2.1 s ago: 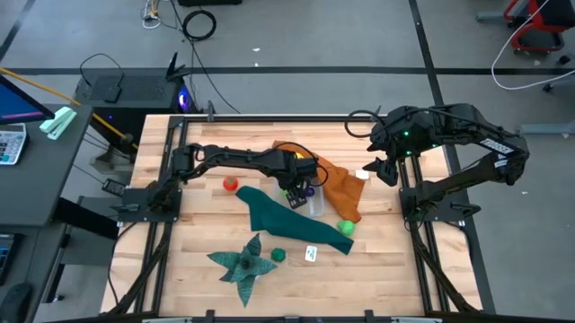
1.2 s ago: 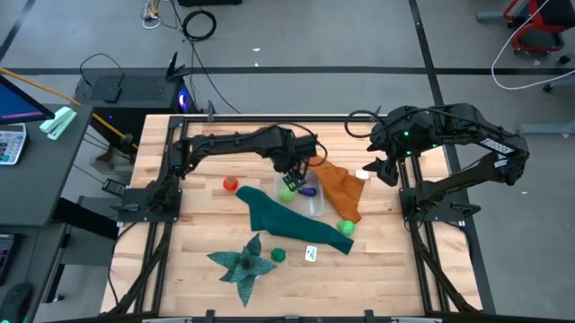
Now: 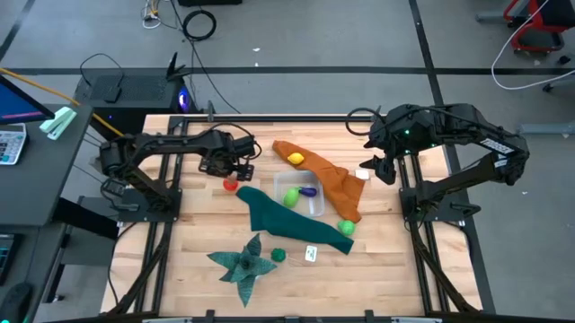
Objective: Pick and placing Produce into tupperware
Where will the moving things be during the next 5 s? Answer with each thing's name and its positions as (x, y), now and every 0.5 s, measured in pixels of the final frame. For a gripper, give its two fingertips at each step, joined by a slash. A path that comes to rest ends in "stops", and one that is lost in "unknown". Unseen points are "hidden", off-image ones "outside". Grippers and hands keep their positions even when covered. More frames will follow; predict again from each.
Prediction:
red toy tomato: (230, 183) (230, 183) (230, 183) (230, 183) (230, 183) (230, 183) (230, 183) (231, 184) (243, 175) (257, 165) (274, 168)
robot's left gripper: (223, 176)/(240, 179) (219, 180)/(240, 183) (222, 178)/(243, 180) (224, 182)/(244, 184) (223, 182)/(243, 185) (224, 182)/(242, 185) (225, 182)/(241, 185) (226, 183)/(240, 185) (229, 183)/(243, 186) (252, 162)/(266, 166) (273, 166)/(286, 172)

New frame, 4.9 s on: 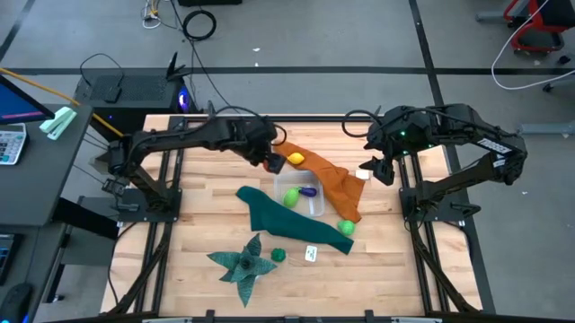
red toy tomato: (270, 163) (289, 186) (302, 188) (305, 196) (306, 200) stops
robot's left gripper: (268, 162)/(281, 168) (290, 185)/(302, 192) (305, 183)/(315, 193) (307, 189)/(316, 201) (306, 193)/(314, 206) (305, 195)/(311, 209) (304, 195)/(309, 209) (305, 195)/(310, 209) (305, 194)/(311, 210) (302, 193)/(308, 209) (305, 177)/(311, 194)

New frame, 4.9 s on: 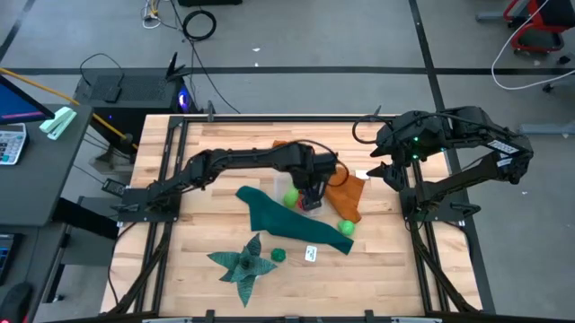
robot's left gripper: (306, 183)/(311, 199) (292, 161)/(299, 175) (292, 148)/(296, 158) (295, 136)/(299, 145) (286, 133)/(289, 140) (263, 118)/(267, 126) (238, 111)/(243, 119) (223, 113)/(228, 121) (231, 134)/(236, 141) (239, 147)/(243, 155) (239, 149)/(243, 157)
robot's right gripper: (368, 174)/(370, 158) (367, 173)/(370, 157) (366, 171)/(369, 156) (360, 170)/(364, 155) (360, 169)/(363, 154) (343, 158)/(348, 143) (318, 146)/(321, 134) (305, 147)/(309, 137) (298, 149)/(302, 140) (291, 150)/(295, 141) (292, 160)/(295, 150)

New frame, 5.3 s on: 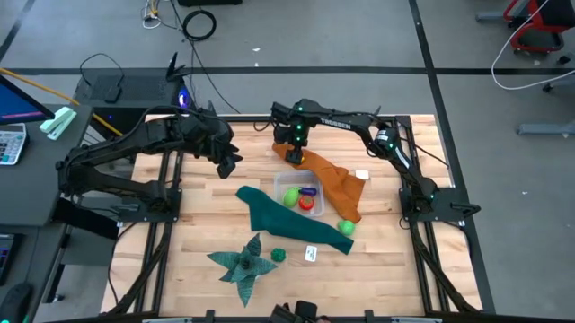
yellow toy lemon: (296, 158) hidden hidden hidden (294, 154) (295, 166) (296, 177) (296, 180) (295, 184) stops
robot's left gripper: (238, 150)/(242, 158) (238, 150)/(242, 158) (238, 151)/(242, 158) (238, 151)/(242, 158) (237, 151)/(242, 158) (237, 150)/(242, 158) (235, 152)/(239, 160) (229, 153)/(233, 161) (214, 146)/(219, 154) stops
robot's right gripper: (293, 160)/(295, 149) (297, 165)/(299, 154) (296, 163)/(298, 157) (295, 160)/(297, 155) (296, 154)/(297, 147) (294, 170)/(294, 163) (299, 185)/(299, 178) (290, 187)/(290, 179) (298, 193)/(299, 185) stops

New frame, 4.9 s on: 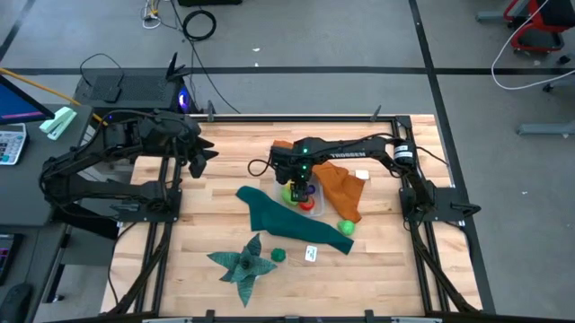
robot's right gripper: (296, 190)/(296, 182) (297, 192)/(297, 182) (300, 191)/(301, 179) (313, 181)/(315, 170) (345, 206)/(349, 196) (354, 228)/(355, 215) (349, 233)/(351, 214) (344, 236)/(346, 219) (345, 236)/(347, 222) stops

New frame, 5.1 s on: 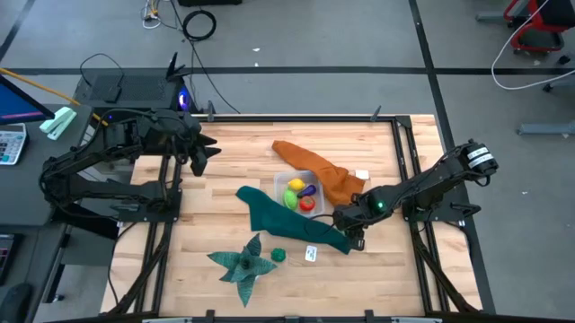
green toy cabbage: hidden (341, 224) (331, 211) (317, 196) (309, 195) (306, 191) (308, 193) stops
robot's right gripper: (347, 234)/(348, 223) (348, 232)/(348, 221) (333, 217)/(333, 206) (321, 201)/(321, 190) (312, 202)/(311, 192) (309, 195)/(309, 185) (310, 197)/(310, 183) (316, 200)/(316, 185) (325, 217)/(325, 201) (344, 249)/(345, 232) (356, 266)/(356, 250)

